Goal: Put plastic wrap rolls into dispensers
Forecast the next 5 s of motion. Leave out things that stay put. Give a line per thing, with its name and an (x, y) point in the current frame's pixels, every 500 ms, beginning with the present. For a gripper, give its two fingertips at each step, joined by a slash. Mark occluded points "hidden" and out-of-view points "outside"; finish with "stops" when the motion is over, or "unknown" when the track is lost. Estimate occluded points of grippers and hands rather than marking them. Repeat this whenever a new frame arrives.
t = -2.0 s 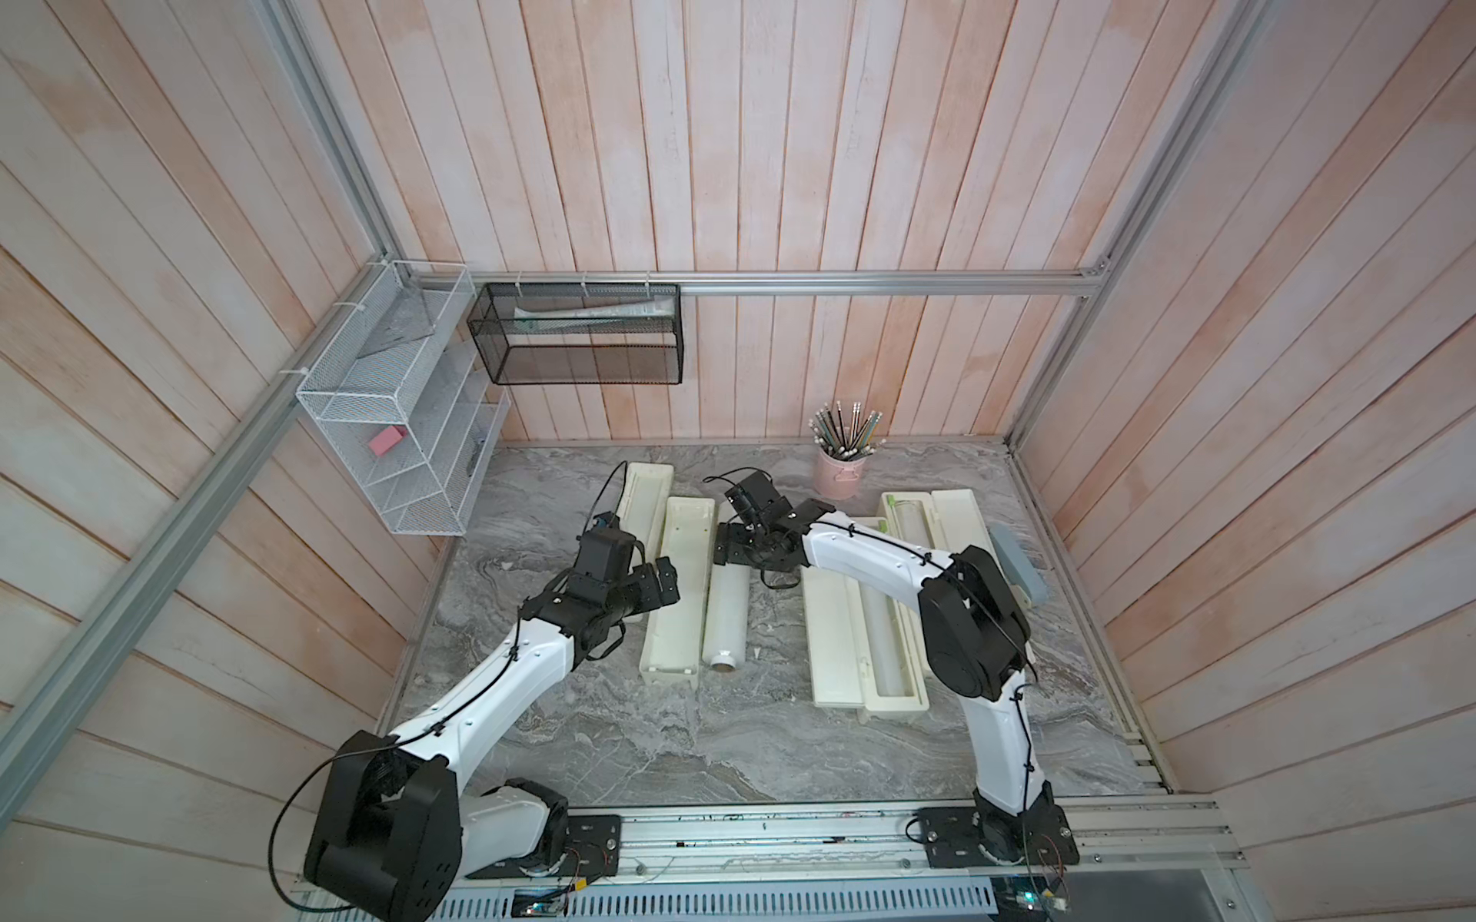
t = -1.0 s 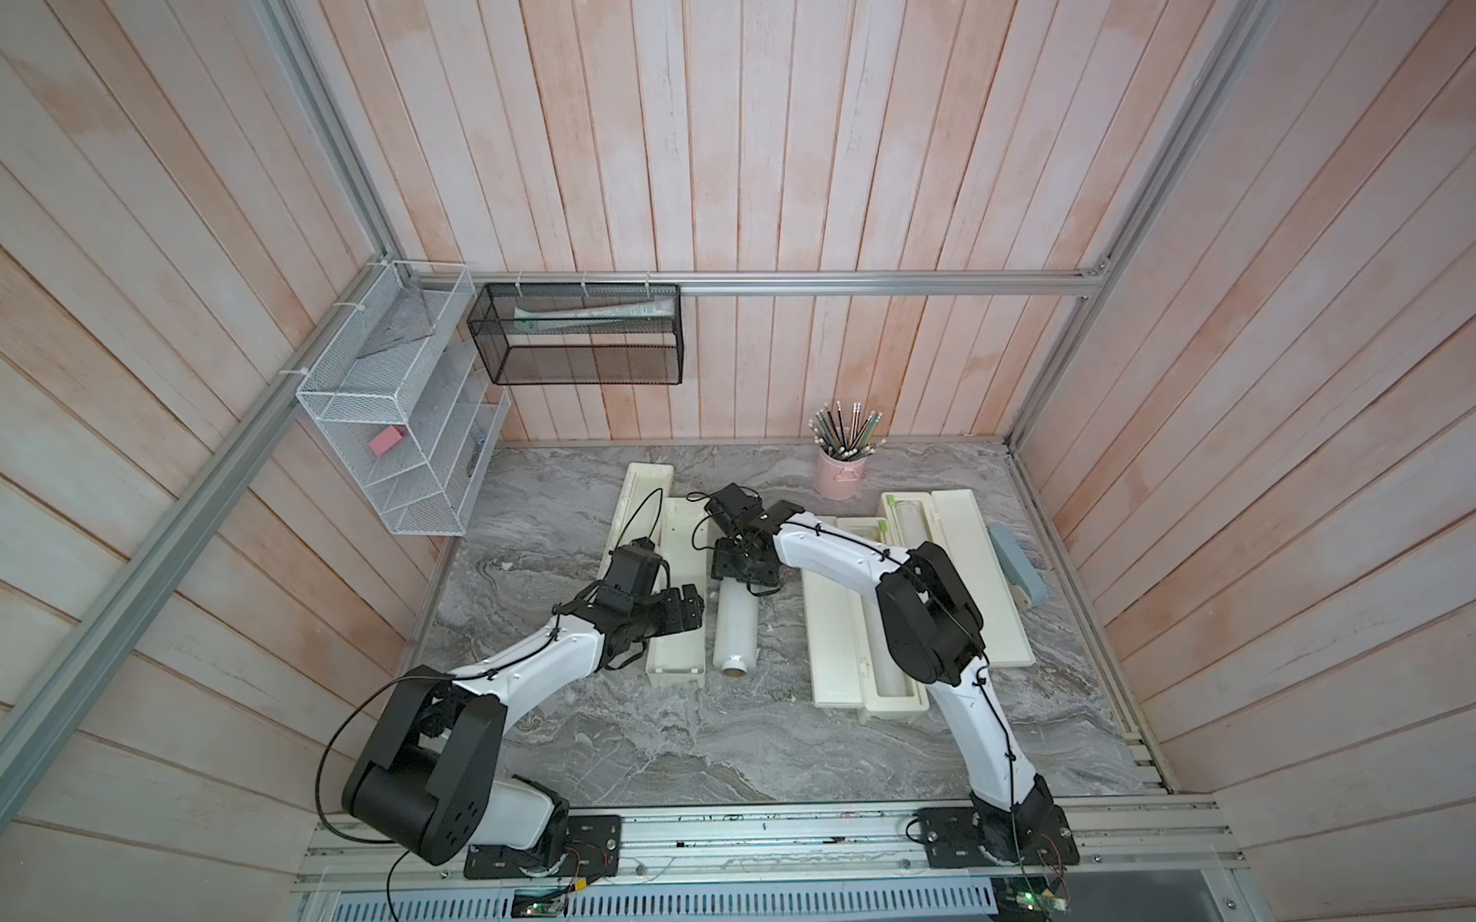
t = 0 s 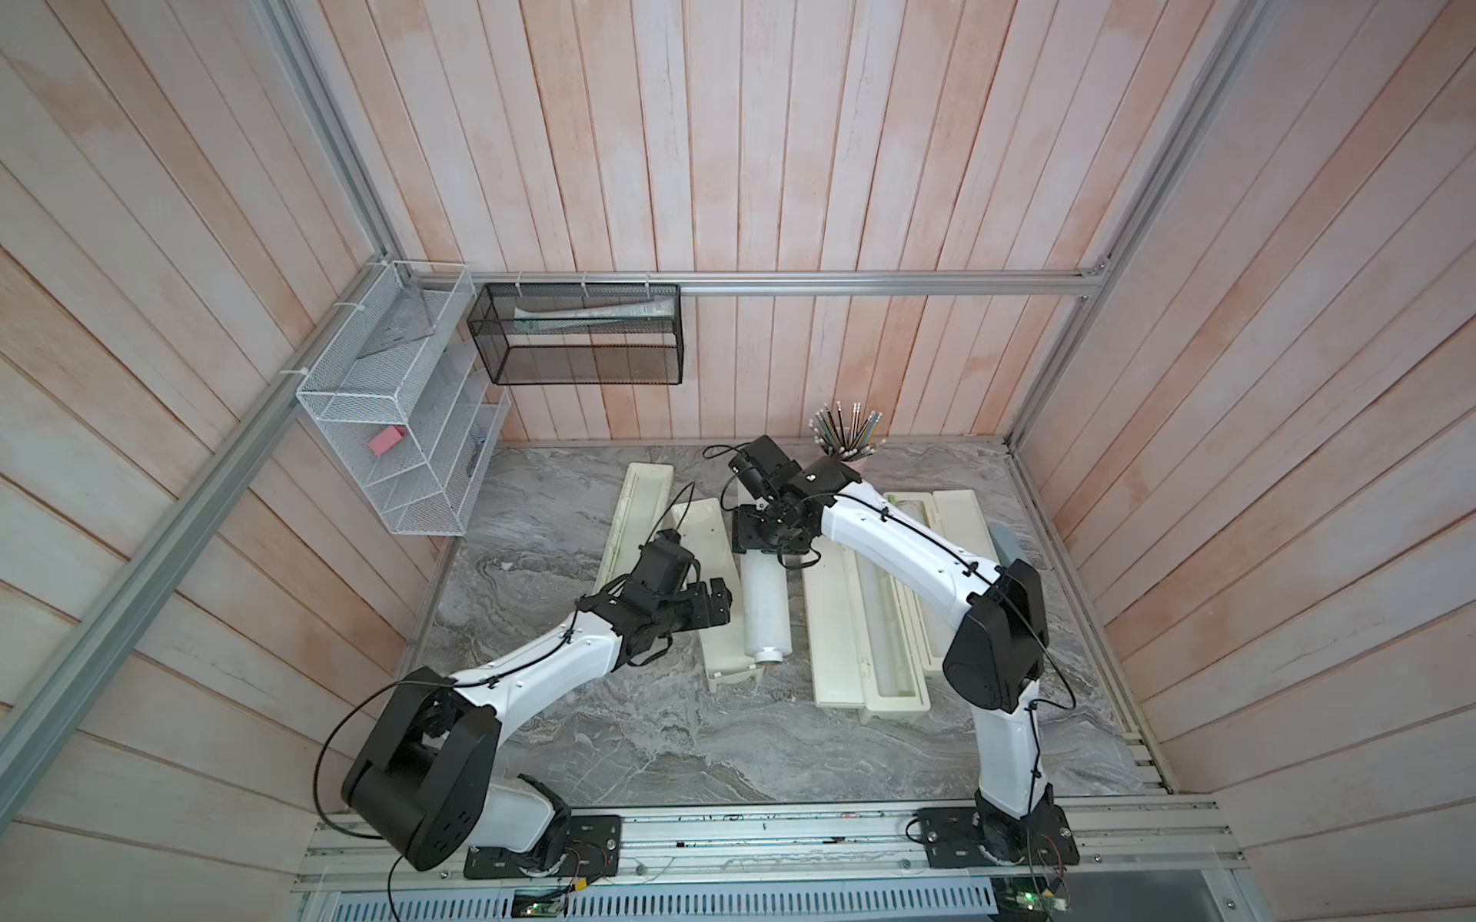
white plastic wrap roll: (759, 572) (725, 574) (720, 586) stops
cream dispenser lid with yellow label: (632, 539) (634, 539) (634, 539) (634, 539) (634, 539) (634, 539) (629, 532) (638, 519) (683, 514) (714, 517) (725, 509)
robot's left gripper: (679, 606)/(730, 597) (610, 593)/(663, 578) (606, 596)/(653, 583) (616, 563)/(649, 557) (630, 557)/(654, 554) (648, 560)/(660, 560) (643, 551)/(653, 551) (639, 537)/(649, 537) (686, 544)/(695, 544) (712, 539)/(719, 541) (727, 540)/(732, 541)
robot's right gripper: (736, 542)/(776, 543) (697, 553)/(734, 548) (695, 566)/(731, 561) (693, 567)/(732, 562) (683, 564)/(727, 558) (705, 539)/(753, 535) (729, 551)/(775, 549) (721, 556)/(771, 554) (725, 526)/(763, 519) (732, 513)/(759, 502) (734, 516)/(750, 495)

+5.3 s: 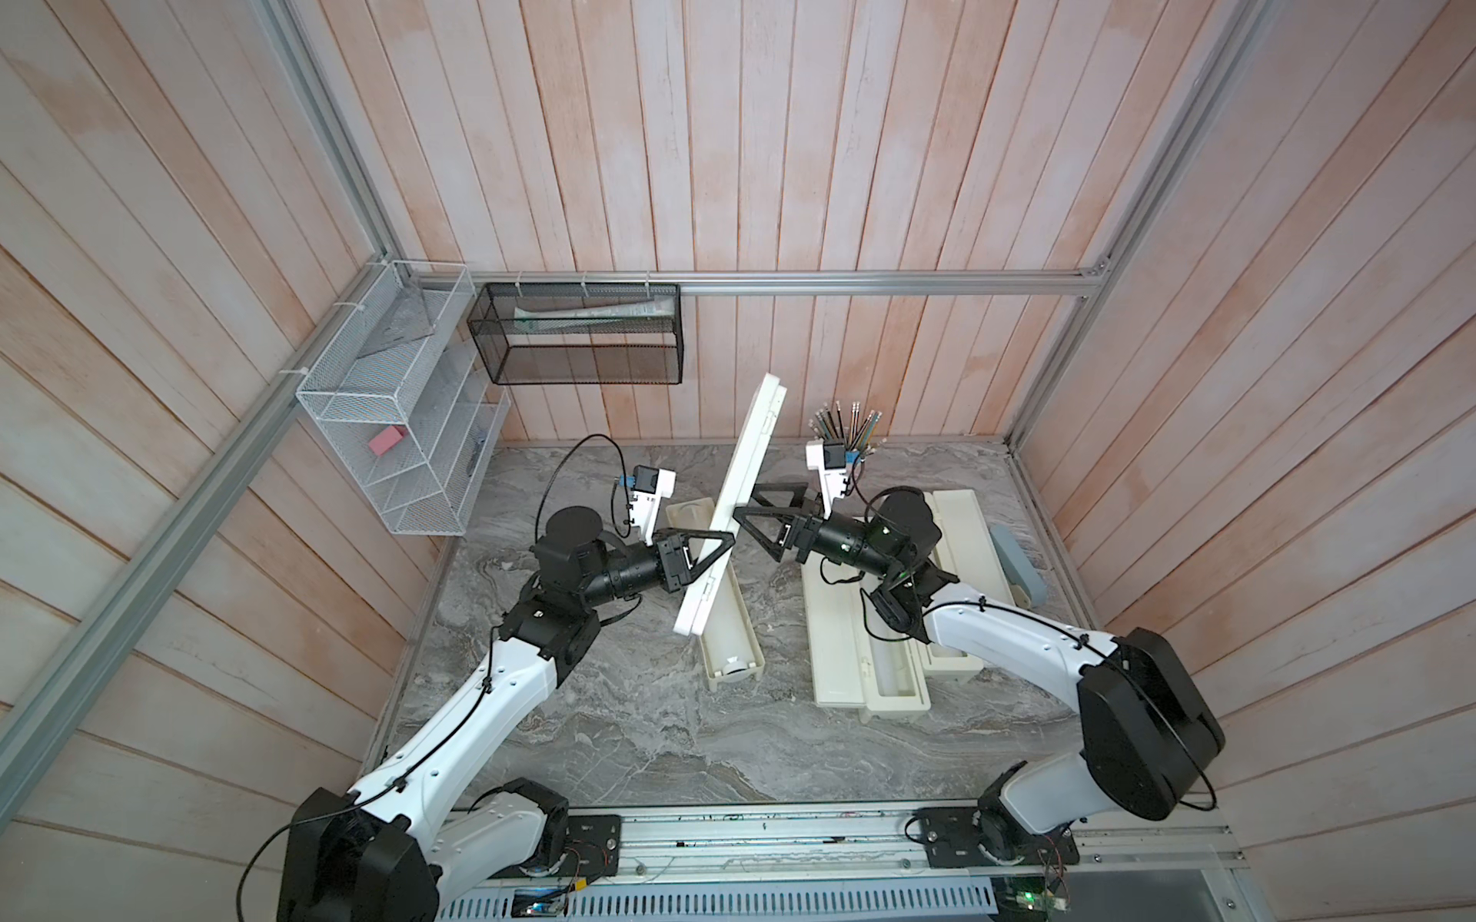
cream dispenser lid with yellow label: (731, 505) (739, 502) (741, 496) (744, 495) (740, 499) (736, 525) (733, 553) (731, 568) (724, 578) (715, 581) (713, 581)
robot's left gripper: (730, 540)/(734, 541) (735, 542)/(738, 544) (736, 531)/(740, 532) (742, 533)/(747, 535) (746, 537)/(758, 542) (692, 553)/(730, 555) (663, 625)/(704, 612) (660, 669)/(699, 650) (676, 666)/(713, 647) (685, 660)/(722, 639) (692, 656)/(728, 635)
robot's right gripper: (735, 513)/(748, 492) (736, 507)/(747, 488) (733, 497)/(748, 484) (732, 500)/(746, 487) (724, 496)/(740, 488) (718, 516)/(752, 518) (703, 545)/(746, 546) (686, 561)/(732, 553) (695, 575)/(741, 563) (683, 578)/(732, 566) (677, 576)/(729, 565)

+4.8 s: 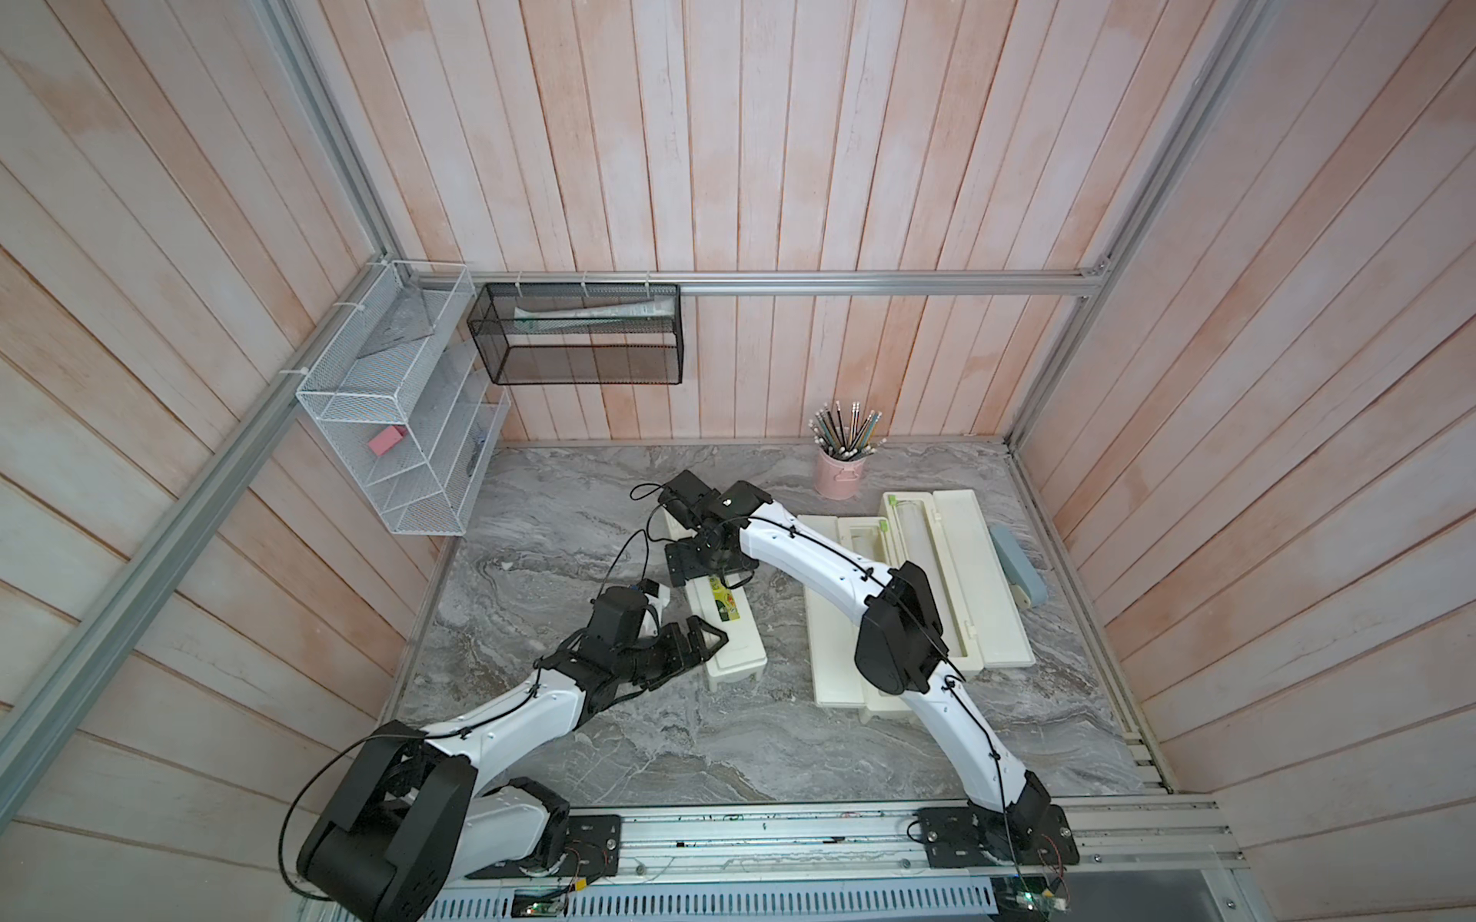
robot's left gripper: (689, 660)/(726, 639) (699, 646)/(728, 628) (703, 645)/(724, 631) (691, 624)/(715, 607) (681, 572)/(705, 554) (675, 549)/(695, 532) (674, 523)/(693, 506) (667, 542)/(699, 522) (649, 591)/(685, 570) (661, 610)/(696, 590) (665, 604)/(699, 584)
robot's right gripper: (678, 576)/(730, 564) (679, 572)/(731, 562) (677, 562)/(729, 552) (687, 539)/(733, 530) (719, 521)/(749, 523) (695, 524)/(716, 528) (704, 513)/(716, 519) (707, 522)/(727, 531) (706, 525)/(735, 531) (706, 568)/(737, 573) (693, 578)/(723, 582)

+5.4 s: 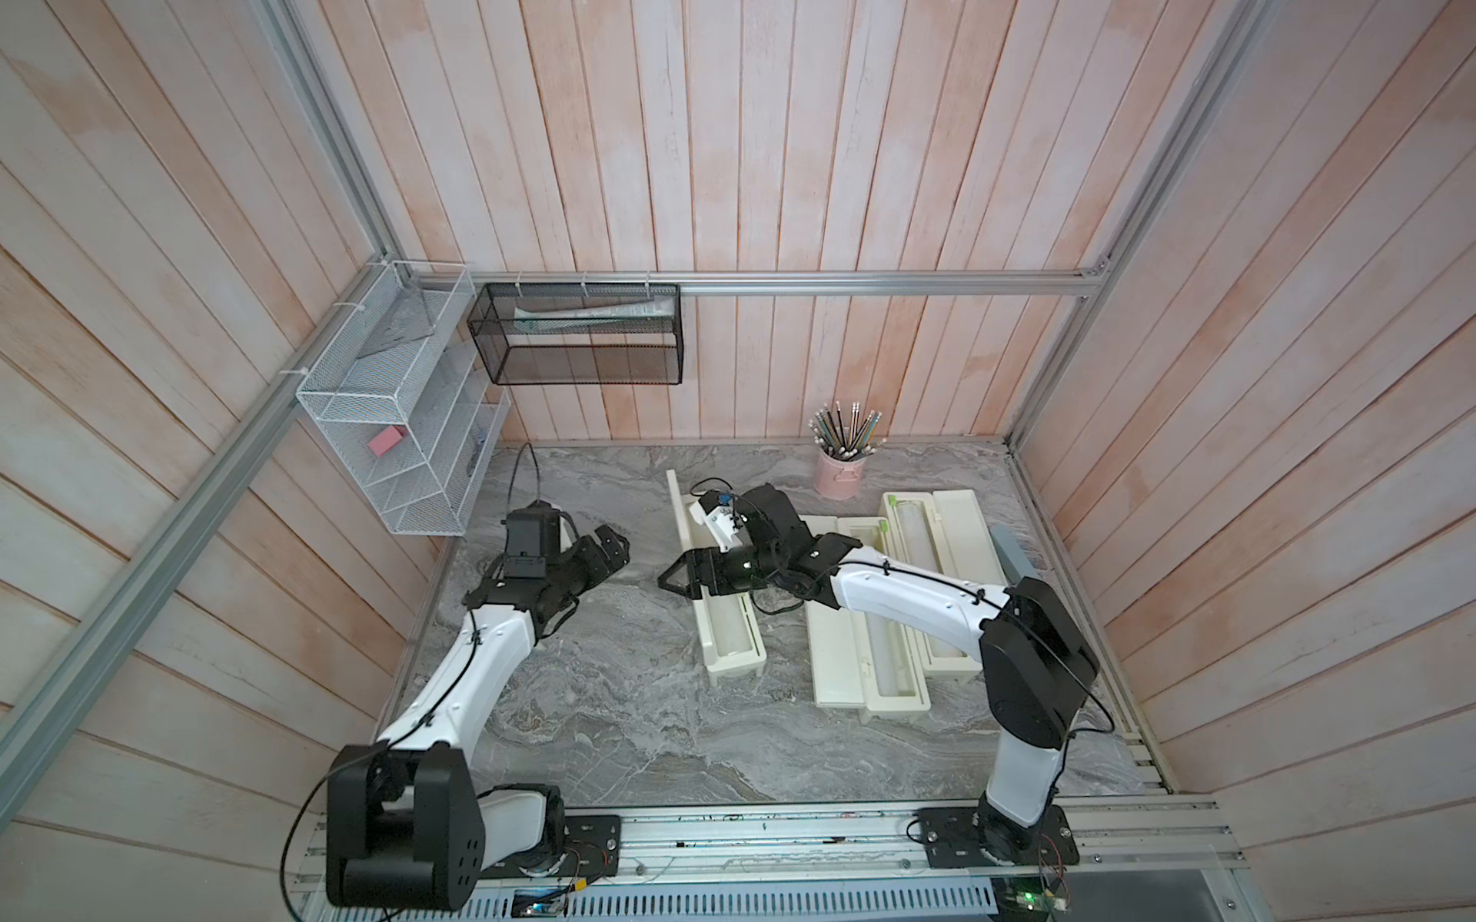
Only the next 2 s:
robot's left gripper: (586, 575)/(628, 544) (561, 574)/(612, 556) (558, 568)/(611, 563) (538, 554)/(595, 552) (542, 555)/(598, 553)
robot's right gripper: (659, 583)/(691, 580) (709, 593)/(756, 573) (875, 567)/(931, 558) (948, 568)/(1007, 575) (950, 562)/(1005, 568)

